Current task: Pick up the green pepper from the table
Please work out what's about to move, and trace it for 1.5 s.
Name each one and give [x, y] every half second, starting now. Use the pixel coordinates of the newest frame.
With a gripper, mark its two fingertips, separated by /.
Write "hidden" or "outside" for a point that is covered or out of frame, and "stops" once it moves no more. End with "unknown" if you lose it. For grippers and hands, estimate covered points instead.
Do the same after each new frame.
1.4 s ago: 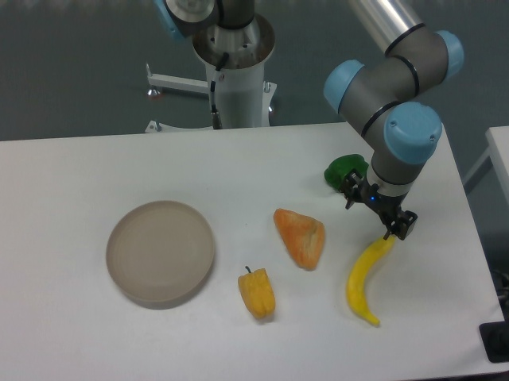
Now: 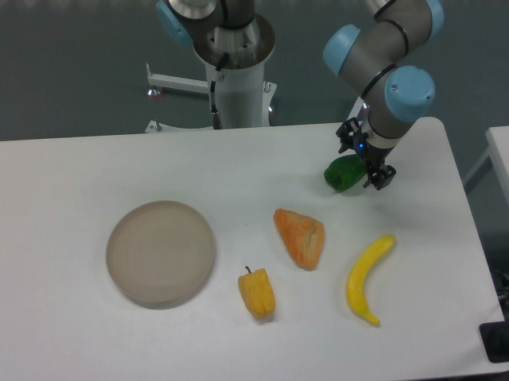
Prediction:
green pepper: [345, 172] [345, 176] [353, 187] [360, 198]
black robot gripper: [340, 152]/[367, 186] [334, 152]/[361, 186] [341, 169]/[370, 196] [348, 186]/[379, 206]

